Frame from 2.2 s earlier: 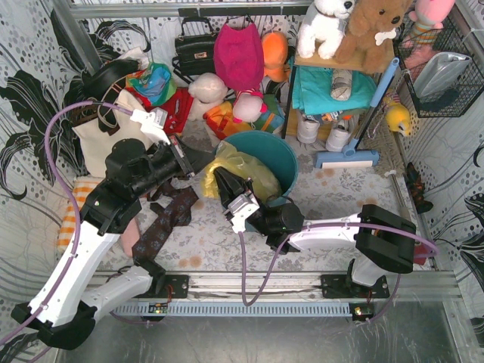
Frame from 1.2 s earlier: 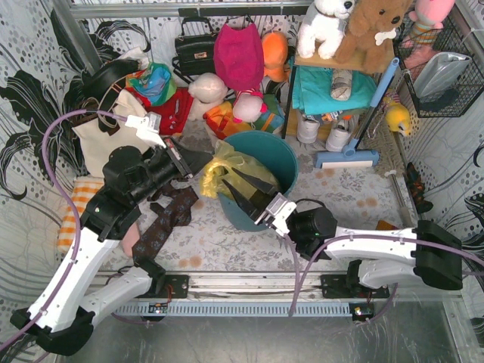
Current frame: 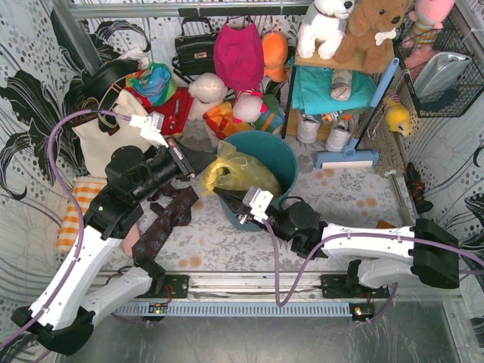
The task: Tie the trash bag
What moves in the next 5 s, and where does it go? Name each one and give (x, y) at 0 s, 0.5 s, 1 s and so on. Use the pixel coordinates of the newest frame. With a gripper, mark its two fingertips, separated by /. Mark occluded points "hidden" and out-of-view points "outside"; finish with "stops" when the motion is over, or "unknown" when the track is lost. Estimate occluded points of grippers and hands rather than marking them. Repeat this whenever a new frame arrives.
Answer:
robot's left gripper: (216, 156)/(216, 156) (219, 148)/(219, 148) (220, 142)/(220, 142) (221, 141)/(221, 141) (217, 145)/(217, 145) (218, 150)/(218, 150) (210, 152)/(210, 152) (211, 142)/(211, 142) (210, 137)/(210, 137) (218, 135)/(218, 135) (226, 139)/(226, 139)
robot's right gripper: (213, 189)/(213, 189) (227, 194)/(227, 194) (241, 205)/(241, 205) (230, 210)/(235, 200) (217, 202)/(227, 186) (215, 186)/(216, 184) (225, 179)/(225, 179) (236, 182)/(236, 182) (247, 191)/(247, 191) (248, 197)/(251, 193) (225, 171)/(234, 156)

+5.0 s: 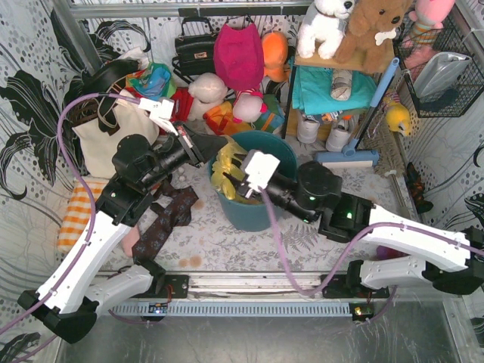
robot's left gripper: (226, 139)/(226, 139) (227, 140)/(227, 140) (226, 141)/(226, 141) (226, 142)/(226, 142) (224, 141)/(225, 141) (224, 141)/(224, 141) (219, 143)/(223, 143) (220, 150)/(226, 150) (228, 150)/(228, 150) (220, 148)/(220, 148) (221, 152)/(221, 152)
robot's right gripper: (224, 171)/(232, 157) (230, 161)/(236, 151) (227, 157)/(231, 150) (228, 155)/(228, 155) (231, 166)/(231, 166) (238, 177)/(238, 177) (238, 175)/(238, 175) (237, 174)/(237, 174) (238, 173)/(238, 173) (248, 181)/(253, 174) (223, 190)/(230, 182)

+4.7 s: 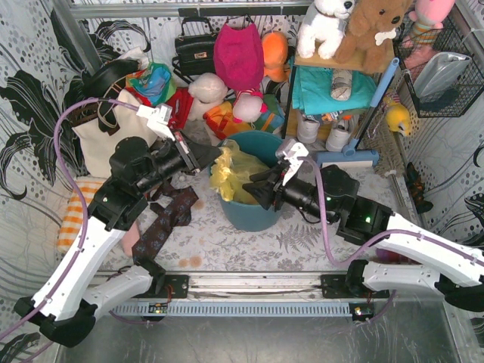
robot's right gripper: (243, 185)/(247, 178) (220, 171)/(229, 163) (219, 158)/(232, 150) (226, 153)/(226, 153) (230, 153)/(230, 153) (236, 155)/(236, 155) (230, 156)/(237, 152) (234, 151)/(234, 151) (243, 148)/(243, 148) (236, 160)/(240, 158) (229, 195)/(236, 191)

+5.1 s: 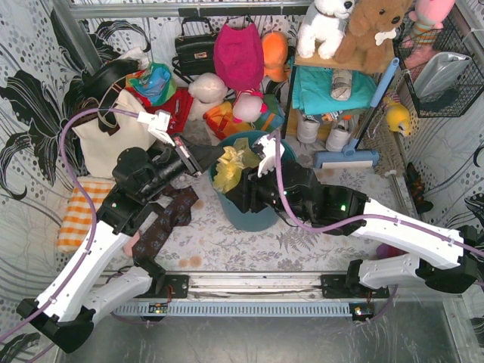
robot's left gripper: (223, 149)/(223, 149) (224, 150)/(224, 150) (223, 149)/(223, 149) (225, 142)/(225, 142) (220, 131)/(220, 131) (220, 132)/(220, 132) (220, 134)/(220, 134) (219, 136)/(219, 136) stops
robot's right gripper: (227, 193)/(236, 189) (226, 195)/(240, 190) (231, 194)/(232, 193) (252, 190)/(252, 190) (271, 188)/(271, 188) (238, 193)/(246, 189) (227, 187)/(234, 184) (222, 179)/(225, 178) (216, 187)/(220, 186) (225, 186)/(225, 186) (259, 178)/(259, 178)

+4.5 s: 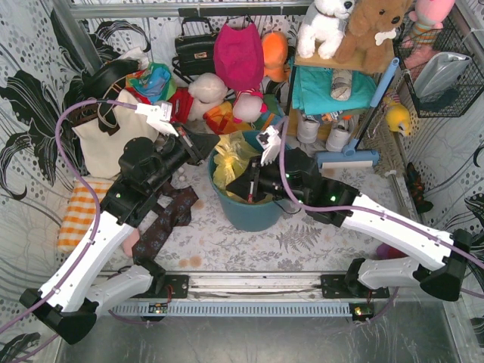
robot's left gripper: (218, 136)/(218, 136) (218, 138)/(218, 138) (215, 143)/(215, 143) (213, 151)/(213, 151) stops
robot's right gripper: (227, 186)/(227, 186) (261, 177)/(261, 177) (292, 163)/(292, 163) (294, 172)/(294, 172) (275, 171)/(285, 165) (277, 175)/(286, 169) (274, 173)/(284, 165) (272, 180)/(280, 171) (265, 183)/(272, 172) (265, 179)/(265, 179) (279, 174)/(279, 174)

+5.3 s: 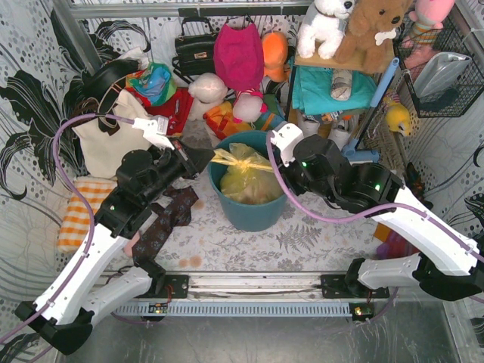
robot's left gripper: (212, 151)/(212, 151) (210, 152)/(210, 152) (210, 153)/(210, 153) (207, 156)/(207, 156) (202, 148)/(202, 148) (194, 152)/(194, 152) (194, 154)/(194, 154) (176, 149)/(183, 144) (166, 136)/(192, 126) (151, 164)/(179, 156) (139, 191)/(162, 179)
robot's right gripper: (285, 172)/(285, 172) (294, 173)/(294, 173) (300, 175)/(300, 175) (300, 174)/(300, 174) (301, 173)/(301, 173) (303, 170)/(303, 170) (306, 168)/(306, 168) (303, 161)/(308, 162) (305, 141)/(339, 144) (333, 158)/(366, 160) (351, 191)/(377, 199)

